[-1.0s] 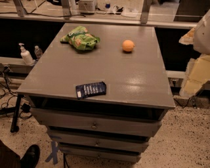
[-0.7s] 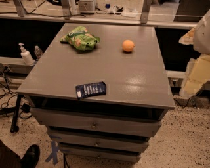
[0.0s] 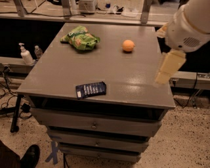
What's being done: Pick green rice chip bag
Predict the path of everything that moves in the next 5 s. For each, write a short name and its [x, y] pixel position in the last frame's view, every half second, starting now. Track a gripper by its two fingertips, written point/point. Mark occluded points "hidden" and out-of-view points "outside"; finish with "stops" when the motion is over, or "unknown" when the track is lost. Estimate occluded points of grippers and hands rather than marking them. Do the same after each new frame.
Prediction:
robot gripper: [158, 84]/[156, 33] [128, 75]/[132, 26] [118, 70]/[123, 22] [116, 69]/[123, 20] [109, 64]/[118, 18] [98, 58]/[110, 16] [89, 53]/[101, 16] [86, 53]/[98, 22] [85, 53]/[95, 28] [84, 51]/[92, 32] [86, 46]/[91, 34]

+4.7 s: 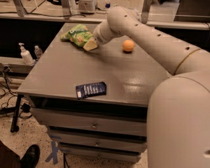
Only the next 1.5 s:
green rice chip bag: [80, 36] [82, 36] [80, 31] [78, 23]
robot gripper: [85, 49]/[91, 34] [87, 45]/[91, 34] [87, 38]/[90, 28] [86, 30]/[89, 20]

